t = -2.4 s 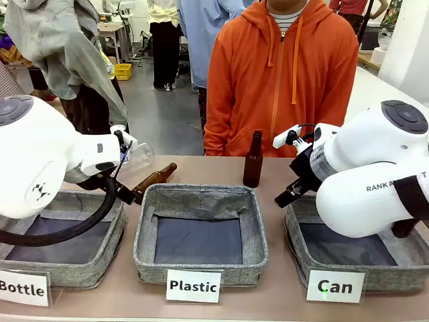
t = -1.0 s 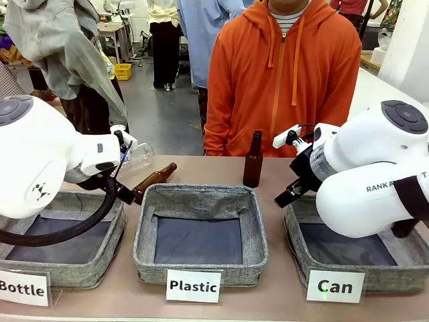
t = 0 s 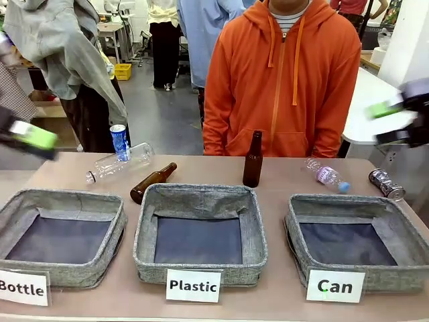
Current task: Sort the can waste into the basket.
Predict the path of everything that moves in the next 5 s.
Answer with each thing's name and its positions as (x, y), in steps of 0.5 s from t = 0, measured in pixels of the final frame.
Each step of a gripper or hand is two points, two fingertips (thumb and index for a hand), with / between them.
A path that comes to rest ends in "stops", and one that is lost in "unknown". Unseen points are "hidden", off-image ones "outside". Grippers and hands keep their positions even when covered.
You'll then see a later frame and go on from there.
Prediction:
brown glass bottle: (152, 183) (152, 183) (152, 183) (152, 183) (152, 183) (148, 181) (127, 169) (99, 178) (84, 217) (76, 240) (70, 244)
hand on the left: outside outside (214, 122)/(209, 129) (181, 154)/(161, 159) (163, 182)/(132, 183) (159, 182)/(130, 184) (140, 173)/(109, 165) (114, 184)/(78, 170) (102, 220)/(65, 212) (96, 215)/(69, 213) (147, 170)/(134, 173)
robot's left gripper: (56, 145)/(64, 155) outside outside outside (48, 117)/(42, 140) (77, 119)/(67, 135) outside outside outside outside outside
robot's right gripper: (373, 143)/(367, 116) outside stops

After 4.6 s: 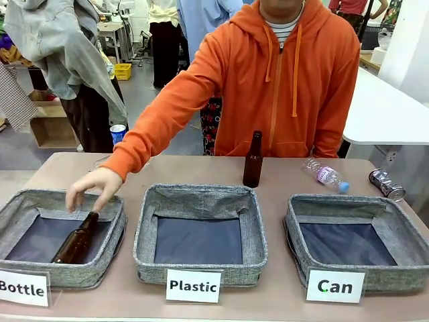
hand on the left: (95, 212)/(70, 211) (160, 160)/(150, 163) outside outside outside outside (200, 142)/(194, 144) (195, 124)/(190, 129) (174, 118)/(166, 123) (146, 141)/(125, 142) (131, 161)/(98, 156)
robot's left gripper: outside outside (26, 118)/(19, 124) (80, 137)/(71, 137) (88, 140)/(79, 138) (91, 137)/(84, 135) (97, 135)/(97, 126) (109, 141)/(113, 128) (117, 144)/(122, 132) (100, 142)/(108, 133) outside

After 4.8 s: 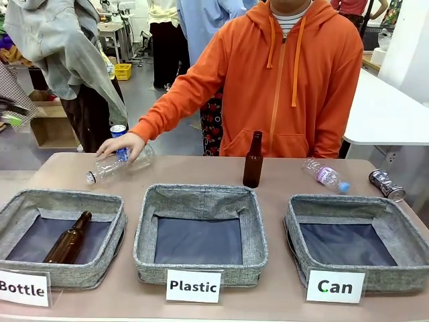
large clear plastic bottle: (121, 164) (125, 159) (129, 154) (145, 164) (160, 173) (165, 194) (164, 222) (163, 233) stops
hand on the left: (130, 161)/(99, 157) (132, 161)/(98, 155) (135, 162)/(98, 154) (158, 166)/(112, 164) (181, 171)/(126, 174) (188, 176)/(132, 180) (183, 182)/(132, 183) (194, 150)/(164, 153) (213, 111)/(209, 119) (224, 137)/(221, 145) outside
robot's left gripper: (27, 125)/(36, 115) outside outside outside/(1, 113) (43, 139)/(59, 128) (43, 141)/(59, 129) (102, 150)/(112, 138) (111, 149)/(119, 140) (119, 149)/(125, 139) (124, 148)/(129, 139) (130, 147)/(134, 141)

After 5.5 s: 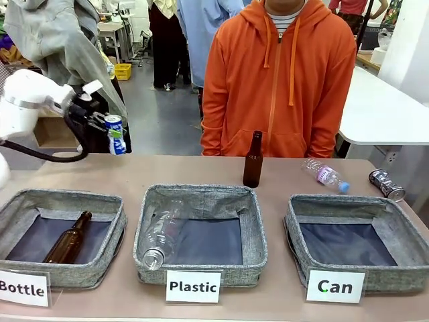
blue drink can: (115, 135) (81, 126) (46, 117) (11, 108) (95, 103) (144, 136) (153, 159) (209, 174) (329, 211) (394, 212) (400, 208)
small water bottle with blue cap: (325, 175) (325, 175) (325, 175) (325, 175) (325, 175) (325, 175) (324, 168) (305, 129) hidden hidden (245, 93)
hand on the left: outside outside outside outside outside outside (233, 142)/(232, 149) (248, 120)/(249, 128) outside (276, 107)/(277, 115) outside
hand on the right: outside outside outside (304, 152)/(304, 159) (308, 153)/(324, 161) (311, 172)/(337, 179) (310, 168)/(335, 175) (294, 126)/(307, 139) outside outside (282, 122)/(285, 131)
robot's left gripper: (123, 138)/(127, 134) (42, 115)/(52, 114) (15, 120)/(26, 117) (18, 117)/(29, 114) (106, 101)/(116, 99) (158, 141)/(167, 138) (163, 169)/(171, 162) (202, 180)/(208, 172) (355, 264)/(364, 252) (413, 224)/(416, 213) (411, 212)/(413, 185)

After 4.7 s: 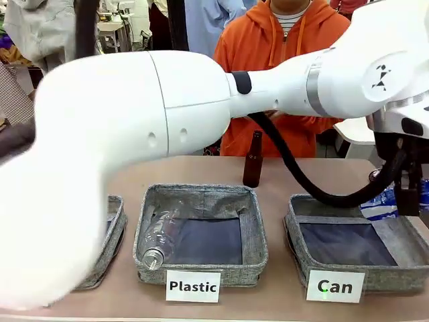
blue drink can: (401, 200) (400, 213) (340, 233) (344, 231) stops
small water bottle with blue cap: hidden (245, 93) (224, 96) (204, 165) (210, 226) (225, 241) (211, 240) (206, 238) (219, 240) (212, 240) (214, 240)
hand on the left: (276, 107)/(277, 115) outside outside (219, 176)/(186, 191) (218, 198)/(181, 217) (205, 179)/(181, 201) (216, 123)/(212, 126) (233, 144)/(231, 151) outside outside (231, 155)/(225, 159)
hand on the right: outside (282, 122)/(285, 131) (295, 152)/(298, 158) outside outside outside outside outside outside outside outside
robot's left gripper: (414, 219)/(415, 209) (411, 213)/(412, 195) (409, 205)/(411, 175) (402, 197)/(402, 169) (366, 149)/(358, 128) (338, 165)/(320, 147) (325, 169)/(305, 149) (254, 102)/(238, 93) (110, 115)/(117, 122) (44, 150)/(69, 156) (54, 137)/(77, 145)
robot's right gripper: outside outside outside outside outside outside outside outside (371, 160)/(377, 117) (348, 162)/(349, 123) (344, 163)/(346, 123)

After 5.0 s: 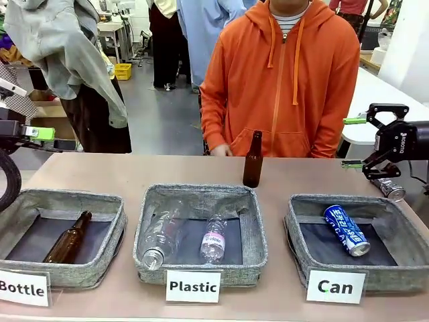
brown glass bottle: (253, 161) (253, 161) (253, 161) (253, 161) (251, 155) (230, 137) (188, 114) (147, 135) (99, 180) (95, 210) (91, 240)
hand on the left: (231, 155)/(225, 159) (248, 129)/(245, 134) (253, 137)/(247, 152) (266, 164)/(257, 167) (262, 163)/(254, 165) (242, 146)/(232, 146) (202, 126)/(186, 123) (161, 149)/(140, 146) (113, 195)/(88, 191) (111, 208)/(84, 205) (109, 221)/(81, 219)
robot's left gripper: (54, 137)/(77, 145) (53, 139)/(76, 147) (53, 139)/(76, 148) (53, 139)/(76, 148) (53, 139)/(76, 148) (53, 139)/(76, 148) (53, 139)/(76, 148) (26, 126)/(47, 134) outside outside outside
robot's right gripper: (344, 163)/(346, 123) (349, 164)/(347, 128) (389, 155)/(367, 140) (428, 132)/(395, 131) (416, 144)/(386, 142) (418, 164)/(388, 163) (405, 160)/(378, 159) (397, 166)/(372, 166) (391, 170)/(366, 170) (389, 173)/(365, 173) (393, 178)/(369, 178)

